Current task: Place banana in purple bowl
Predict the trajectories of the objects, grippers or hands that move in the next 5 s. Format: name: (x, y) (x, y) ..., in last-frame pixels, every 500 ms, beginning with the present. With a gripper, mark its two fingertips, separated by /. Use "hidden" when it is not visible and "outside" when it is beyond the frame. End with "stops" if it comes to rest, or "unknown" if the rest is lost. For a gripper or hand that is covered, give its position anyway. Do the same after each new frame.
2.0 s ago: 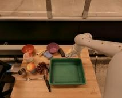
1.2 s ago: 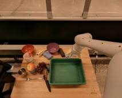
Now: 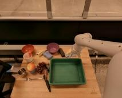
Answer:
robot's right gripper: (68, 55)/(80, 57) (64, 52)/(75, 52) (55, 49)/(67, 46) (54, 48)/(65, 45) (53, 47)/(64, 44) (42, 46)/(52, 42) (36, 47)/(47, 42) (36, 49)/(47, 44) (36, 52)/(46, 48) (35, 53)/(45, 49) (36, 54)/(46, 50)

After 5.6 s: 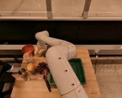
yellow banana: (42, 52) (41, 52) (41, 50) (41, 50) (41, 50) (41, 50) (41, 50) (41, 50) (40, 51) (41, 49) (42, 47)
blue sponge: (48, 55) (47, 55) (49, 57) (50, 57) (50, 58) (50, 58) (50, 58) hidden (50, 58) stops
robot's right gripper: (37, 54)/(46, 50) (40, 54)/(46, 52) (43, 53)/(44, 53) (40, 50)/(45, 48) (37, 48)/(46, 44) (39, 49)/(47, 44) (39, 50)/(47, 44) (38, 51)/(46, 46) (41, 52)/(45, 50) (42, 50)/(44, 49) (42, 47)/(44, 46)

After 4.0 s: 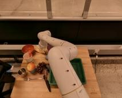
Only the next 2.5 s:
yellow banana: (40, 51) (41, 49) (42, 47) (45, 44) (48, 45) (50, 46)
robot's right gripper: (41, 52)/(45, 50) (42, 50)/(44, 49) (42, 47)/(44, 46) (47, 45)/(49, 44) (53, 46)/(55, 46) (49, 48)/(56, 46)

